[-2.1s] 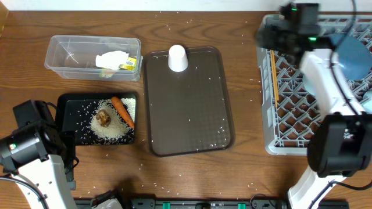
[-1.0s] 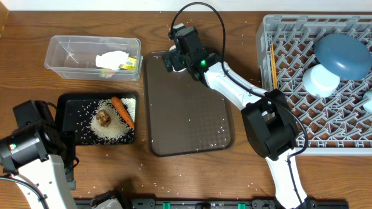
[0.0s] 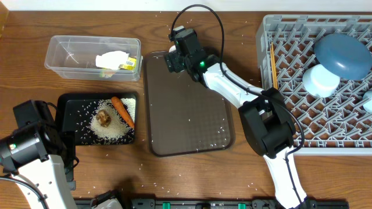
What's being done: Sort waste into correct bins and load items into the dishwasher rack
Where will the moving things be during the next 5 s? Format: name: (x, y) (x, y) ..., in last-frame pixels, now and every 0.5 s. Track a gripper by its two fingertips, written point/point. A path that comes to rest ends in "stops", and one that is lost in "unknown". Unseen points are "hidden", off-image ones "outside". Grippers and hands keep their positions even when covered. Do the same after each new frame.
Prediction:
pale pink cup: (178, 59) (178, 59) (177, 59) (195, 58) (214, 57) (272, 68) (339, 82) (354, 99) (351, 95) (343, 98) (342, 100)
robot's right gripper: (167, 57)/(186, 49) (167, 58)/(186, 50) (169, 56)/(182, 51) (173, 58)/(185, 54) (203, 46)/(219, 44) (281, 60)/(299, 64) (347, 65)/(364, 76) (364, 82)/outside (365, 78)/outside (355, 77)/outside (363, 86)/(363, 86)

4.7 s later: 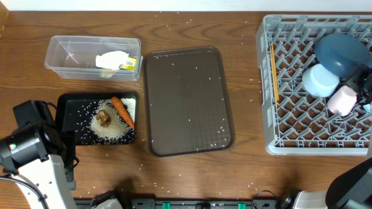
robot's right gripper: (358, 79)/(370, 88) (358, 91)/(358, 91) (357, 97)/(357, 97) (354, 45)/outside (235, 72)/(260, 65) (202, 79)/(225, 72) (207, 84)/(229, 80) (223, 82)/(234, 81) (228, 83)/(232, 83) (230, 86)/(232, 86) (232, 87)/(233, 87)

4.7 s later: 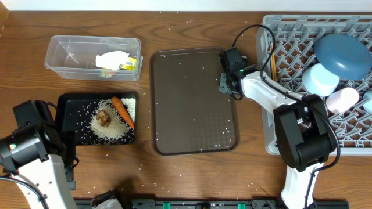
robot's right gripper: (231, 86)/(232, 87) (232, 87)/(233, 87) (235, 88)/(237, 88) (229, 84)/(236, 84) (224, 70)/(251, 70) (226, 100)/(258, 95) (223, 132)/(254, 126) (227, 130)/(258, 125) (220, 121)/(247, 113) (242, 116)/(267, 108) (253, 120)/(280, 112)

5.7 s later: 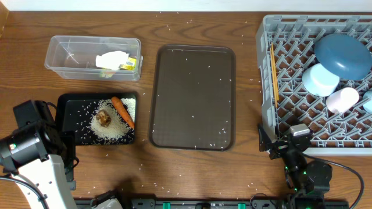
robot's left gripper: (64, 181)/(66, 146) (64, 181)/(66, 146) (64, 181)/(66, 146) (64, 181)/(66, 146) (64, 181)/(66, 146) (65, 183)/(68, 148) (83, 137)/(88, 109) (100, 129)/(115, 111) (100, 129)/(122, 117) (103, 126)/(127, 118) (102, 121)/(130, 117)
robot's right gripper: (260, 124)/(290, 116) (263, 123)/(294, 115) (272, 120)/(305, 116) (275, 119)/(309, 117) stops

